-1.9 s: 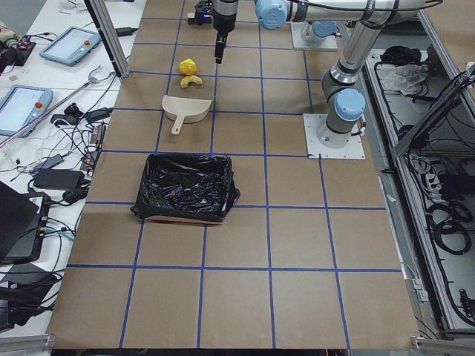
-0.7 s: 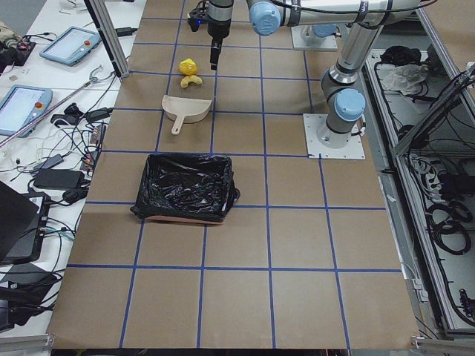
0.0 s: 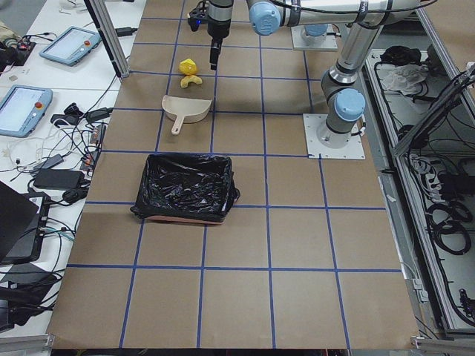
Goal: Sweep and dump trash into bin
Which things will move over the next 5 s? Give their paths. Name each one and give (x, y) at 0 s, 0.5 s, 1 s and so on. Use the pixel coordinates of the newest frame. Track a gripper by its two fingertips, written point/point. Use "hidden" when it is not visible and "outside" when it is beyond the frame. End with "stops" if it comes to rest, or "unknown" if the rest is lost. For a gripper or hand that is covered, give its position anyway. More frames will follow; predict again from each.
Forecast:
robot's left gripper: (214, 70)/(217, 55) (213, 70)/(216, 55) (214, 72)/(217, 57) (215, 73)/(218, 58) (215, 74)/(218, 59) (215, 73)/(218, 59) (215, 74)/(218, 59) (215, 74)/(218, 59) (215, 74)/(218, 59) (204, 75)/(211, 61) (186, 88)/(201, 79)
robot's right gripper: outside outside outside (219, 8)/(216, 0) (222, 13)/(219, 5) (224, 15)/(221, 8) (226, 16)/(223, 11) (226, 16)/(224, 13) (226, 16)/(225, 14) (224, 12)/(223, 10) (220, 19)/(220, 16)

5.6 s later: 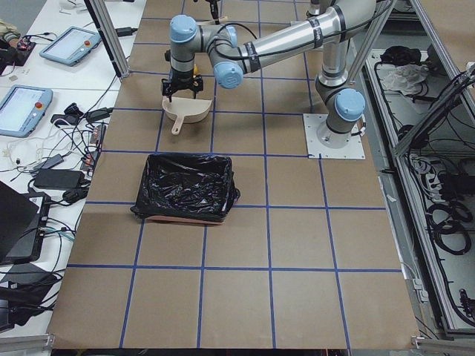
beige hand brush with black bristles: (203, 24) (200, 32) (198, 39) (197, 44) (198, 47) (198, 50) (199, 52) hidden hidden hidden hidden
robot's left gripper: (168, 105)/(190, 103) (167, 121)/(187, 121) (169, 124)/(189, 124) (171, 125)/(190, 124) (172, 125)/(189, 125) (176, 127)/(187, 127) (177, 127)/(184, 127) (176, 125)/(183, 125) stops
robot's right gripper: (218, 28)/(218, 25) (218, 32)/(218, 30) (217, 40)/(217, 37) (216, 45)/(216, 42) (217, 48)/(217, 45) (217, 51)/(218, 48) (218, 55)/(218, 52) (218, 58)/(219, 55) (217, 64)/(218, 61) (214, 72)/(215, 69) (214, 79)/(215, 76)

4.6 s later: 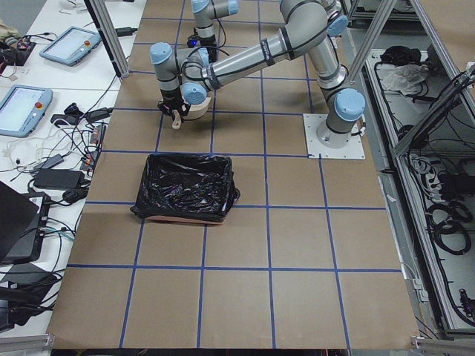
beige hand brush with black bristles: hidden hidden hidden hidden hidden hidden hidden hidden hidden (190, 32) (192, 22)
robot's right gripper: (214, 73)/(215, 71) (214, 80)/(216, 78) (214, 87)/(215, 85) (213, 93)/(215, 91) (209, 89)/(212, 87) (208, 84)/(210, 82) (210, 85)/(212, 84) (208, 81)/(211, 80) (205, 64)/(208, 63) (208, 37)/(210, 35) (208, 22)/(209, 19)

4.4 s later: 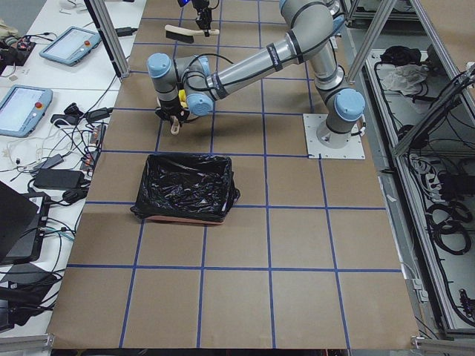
beige dustpan: (183, 109) (177, 106) (172, 104) (174, 116) (176, 128) (179, 139) (183, 159) (190, 179) (200, 195) (203, 197) (204, 197)
beige hand brush with black bristles: (189, 33) (192, 23) (195, 13) (197, 13) (199, 13) (202, 13) (203, 14) stops
yellow sponge piece: (183, 96) (182, 95) (182, 93) hidden hidden hidden hidden (185, 156) hidden hidden (202, 182)
pale curved bread piece: hidden hidden (185, 103) hidden hidden hidden hidden hidden (219, 191) (221, 195) (219, 196)
robot's left gripper: (174, 125)/(181, 125) (173, 123)/(180, 123) (175, 127)/(183, 125) (179, 133)/(187, 131) (185, 147)/(193, 144) (195, 169)/(204, 165) (204, 191)/(213, 186) (208, 210)/(217, 206) (209, 225)/(219, 222) (206, 229)/(216, 227) (197, 226)/(208, 224)
robot's right gripper: (208, 39)/(210, 37) (208, 23)/(209, 21) (213, 12)/(213, 10) (216, 13)/(217, 11) (218, 14)/(218, 11) (219, 13)/(219, 10) (221, 14)/(221, 12) (221, 15)/(221, 13) (221, 15)/(221, 12) (218, 14)/(219, 6) outside

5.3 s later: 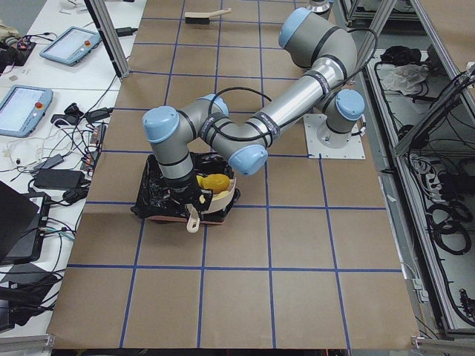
beige dustpan: (204, 196) (202, 195) (200, 194) (197, 190) (194, 183) (189, 163) (179, 120) (174, 107) (169, 95) (182, 105) (189, 110)
yellow sponge piece: (199, 181) (196, 178) (192, 176) (189, 179) (189, 186) stops
pale curved bread piece: (217, 194) (213, 192) (209, 190) (207, 188) hidden hidden (197, 174) stops
robot's left gripper: (192, 222)/(202, 220) (185, 215)/(195, 215) (177, 213)/(188, 212) (169, 202)/(180, 202) (169, 196)/(179, 196) (169, 181)/(179, 183) (168, 146)/(178, 148) (167, 117)/(176, 118) (165, 111)/(173, 111) (174, 122)/(181, 122) (180, 126)/(187, 126)

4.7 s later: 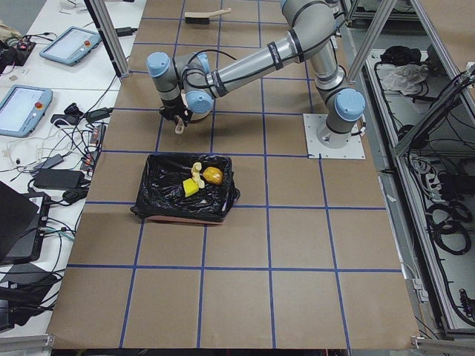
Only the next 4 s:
robot's left gripper: (178, 125)/(185, 125) (181, 127)/(187, 127) (180, 126)/(188, 126) (171, 113)/(191, 112) (173, 80)/(195, 75) (186, 58)/(201, 46) (205, 62)/(211, 48) (213, 60)/(216, 45) (214, 57)/(217, 42)

